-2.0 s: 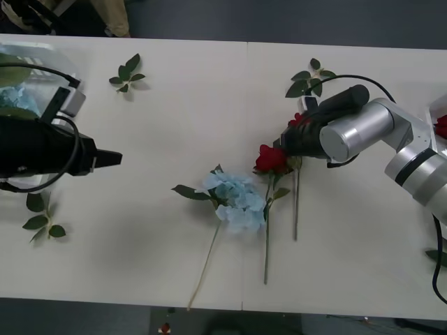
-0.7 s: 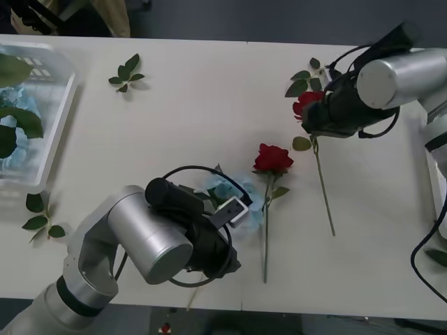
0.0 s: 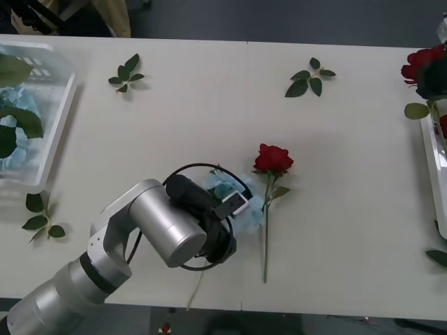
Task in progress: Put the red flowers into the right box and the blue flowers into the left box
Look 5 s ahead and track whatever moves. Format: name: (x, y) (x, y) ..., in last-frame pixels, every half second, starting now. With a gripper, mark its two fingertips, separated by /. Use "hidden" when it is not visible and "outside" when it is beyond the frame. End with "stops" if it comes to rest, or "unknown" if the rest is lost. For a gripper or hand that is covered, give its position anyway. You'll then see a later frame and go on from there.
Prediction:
blue hydrangea: (224, 216) (226, 219) (228, 221) (225, 219) (59, 124) (4, 108) hidden (13, 120) (18, 115) (22, 107) (21, 103)
robot's left gripper: (232, 249)/(214, 227) (233, 250)/(218, 230) (221, 231)/(220, 231) (211, 224)/(211, 223) (34, 143)/(34, 142) outside outside outside (5, 110)/outside (129, 147)/(98, 124) (192, 166)/(161, 141)
robot's right gripper: (426, 93)/(427, 93) outside outside outside outside (408, 114)/outside (356, 147)/(395, 151) (312, 176)/(351, 174) (285, 172)/(321, 166) (273, 192)/(307, 183) (269, 187)/(301, 180)

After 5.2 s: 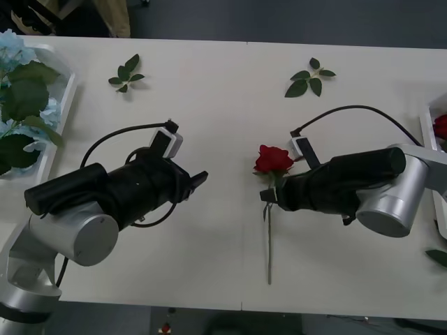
red rose: (272, 198) (272, 198) (265, 190) (258, 184) (263, 185) (301, 167) (369, 140) (444, 112) hidden hidden hidden
robot's left gripper: (203, 173)/(171, 149) (179, 190)/(161, 162) (202, 177)/(193, 146) (216, 203)/(210, 168) (214, 219)/(212, 178) (216, 224)/(215, 183) stops
robot's right gripper: (263, 195)/(294, 186) (243, 195)/(273, 184) (232, 186)/(262, 176) (242, 173)/(255, 168) (250, 174)/(251, 173) (287, 155)/(288, 155) (371, 122)/(371, 122) outside outside outside outside

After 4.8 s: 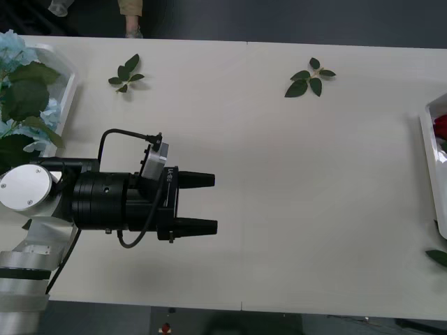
robot's right gripper: outside outside (407, 116)/(441, 100) (364, 143)/(385, 117) (341, 166)/(347, 129) (332, 180)/(326, 140) (316, 202)/(307, 164) (304, 194)/(300, 163) (304, 185)/(299, 155) (304, 187)/(298, 157) (305, 190)/(299, 160)

